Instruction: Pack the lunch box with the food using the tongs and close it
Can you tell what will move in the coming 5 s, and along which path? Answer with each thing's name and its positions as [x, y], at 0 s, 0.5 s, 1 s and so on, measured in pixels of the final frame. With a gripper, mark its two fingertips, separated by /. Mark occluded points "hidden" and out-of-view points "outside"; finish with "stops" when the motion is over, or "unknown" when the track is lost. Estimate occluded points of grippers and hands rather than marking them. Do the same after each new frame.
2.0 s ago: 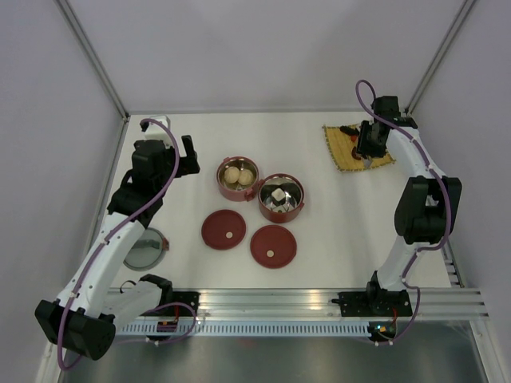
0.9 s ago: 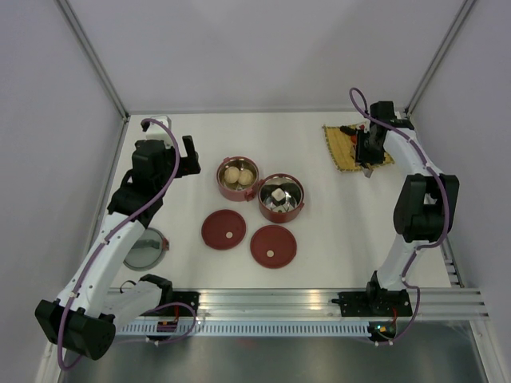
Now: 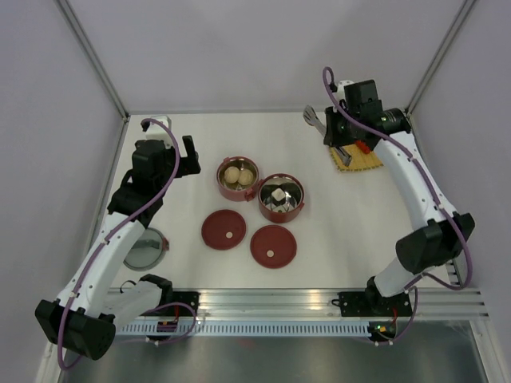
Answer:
metal tongs: [327, 136] [311, 188] [303, 194] [296, 200] [316, 174] [358, 147] [375, 149] [371, 152] [372, 151] [373, 150] [375, 148]
dark red food piece: [311, 117] [286, 170] [279, 184] [271, 197] [269, 202] stops
robot's right gripper: [327, 141]/[331, 140] [309, 193]/[313, 192] [302, 213]/[308, 211] [292, 207]/[303, 203] [310, 172]/[320, 170] [356, 153]/[365, 155] [370, 152]/[379, 153] [367, 154]/[376, 153] [368, 155]/[377, 155] [370, 154]/[379, 153] [372, 152]/[381, 151]

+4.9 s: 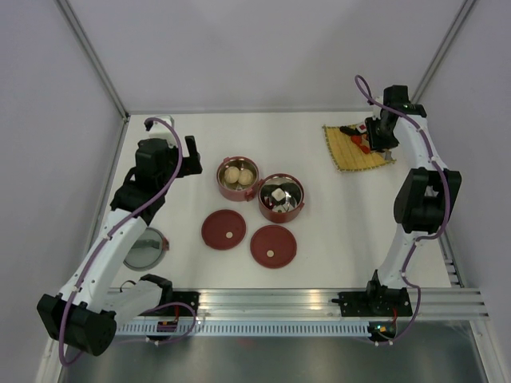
metal tongs: [375, 148] [375, 149] [372, 152] [370, 152] [370, 150] [358, 142] [322, 155] [313, 188] [313, 201] [309, 200] [315, 182]
red sausage: [360, 144] [360, 144] [359, 143] [358, 142] [356, 139] [342, 131] [294, 139] [281, 174] [285, 191] stops
robot's right gripper: [372, 152]/[381, 150] [372, 154]/[382, 152] [370, 156]/[380, 155] [367, 157]/[376, 155] [367, 156]/[374, 155] [366, 135]/[373, 134] [321, 159]/[328, 156] [314, 199]/[321, 195] [309, 205]/[315, 202] [307, 205]/[313, 202] [303, 204]/[312, 198]

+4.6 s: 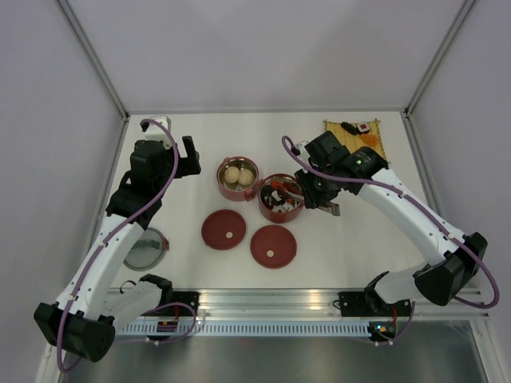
metal tongs: [307, 199] [317, 177] [327, 155] [367, 141] [382, 141] [382, 144] [380, 147] [378, 148] [373, 150] [357, 164] [338, 184]
orange food piece: [369, 140] hidden hidden [369, 140] [369, 140] [369, 140] [368, 139] [365, 138] [357, 136] [335, 150] [309, 170]
robot's right gripper: [307, 205]/[313, 202] [303, 204]/[313, 198] [313, 177]/[322, 174] [360, 141]/[370, 142] [385, 141]/[397, 144] [378, 147]/[390, 149] [375, 151]/[386, 153] [374, 153]/[382, 155] [370, 155]/[378, 156] [338, 164]/[346, 163] [322, 213]/[330, 212]

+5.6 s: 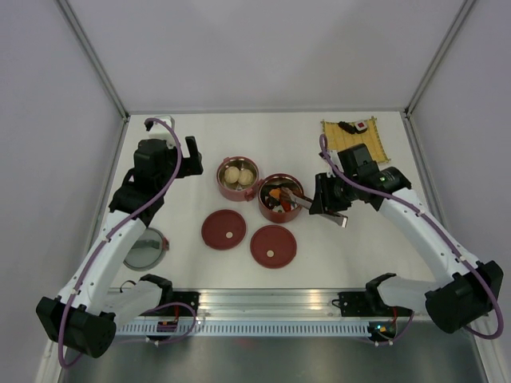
metal tongs: [315, 207] [309, 203] [307, 192] [326, 149] [360, 133] [367, 129] [366, 128] [366, 128] [364, 140] [365, 153] [368, 153]
orange food piece: [278, 194] [274, 190] [269, 199] stops
sushi roll with red centre: [360, 126] [360, 126] [360, 126] hidden [360, 126] [360, 126] [360, 126] [360, 127] [360, 133] [360, 146] [360, 150]
robot's right gripper: [310, 212]/[318, 211] [305, 207]/[315, 205] [302, 198]/[314, 196] [318, 151]/[329, 151] [361, 130]/[370, 132] [365, 129]/[374, 132] [362, 127]/[371, 128] [362, 128]/[370, 128] [360, 140]/[367, 140] [362, 153]/[368, 153] [366, 151]/[372, 151]

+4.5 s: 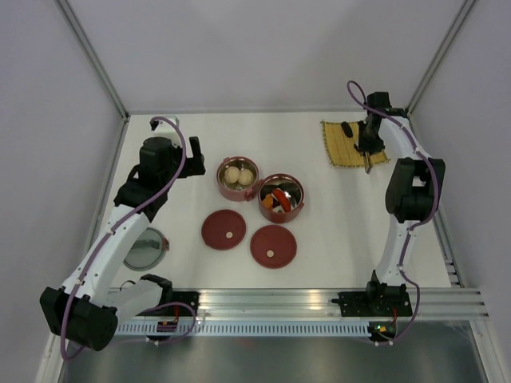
metal tongs: [365, 154] [368, 153] [371, 152] [373, 152] [370, 151] [366, 151] [363, 151] [345, 143] [320, 169] [303, 197] [297, 199]
sushi roll with red centre: [360, 147] [360, 150] [361, 153] [361, 156] [361, 156] [361, 156] [358, 155] [336, 142] [302, 162] [281, 189] [276, 192]
robot's right gripper: [363, 155]/[368, 155] [367, 150]/[373, 150] [367, 147]/[378, 148] [366, 156]/[380, 160] [359, 152]/[373, 157] [357, 153]/[370, 158] [357, 155]/[366, 159] [346, 141]/[355, 143] [310, 168]/[320, 166] [299, 204]/[308, 202] [294, 205]/[305, 202]

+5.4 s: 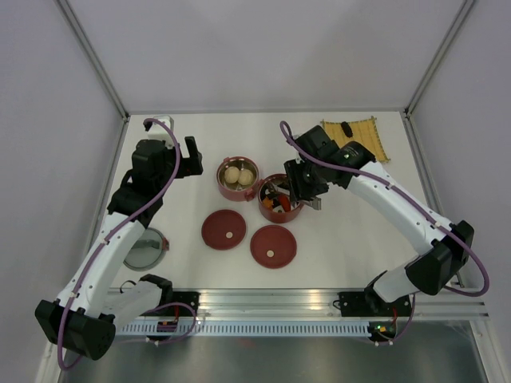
metal tongs: [295, 194] [320, 163] [343, 135] [358, 133] [359, 134] [358, 136] [357, 137] [356, 139] [334, 163] [323, 186] [321, 197]
black oblong food piece: [347, 129] hidden hidden [347, 129] [347, 129] [347, 129] [346, 130] [341, 127] [309, 150] [295, 173] [293, 185]
robot's right gripper: [291, 199]/[304, 195] [299, 179]/[310, 176] [342, 137]/[353, 137] [357, 135]/[367, 135] [358, 137]/[368, 137] [355, 139]/[365, 138] [358, 140]/[362, 140] [357, 142]/[361, 141] [325, 165]/[329, 164] [321, 194]/[324, 193] [317, 203]/[322, 202]

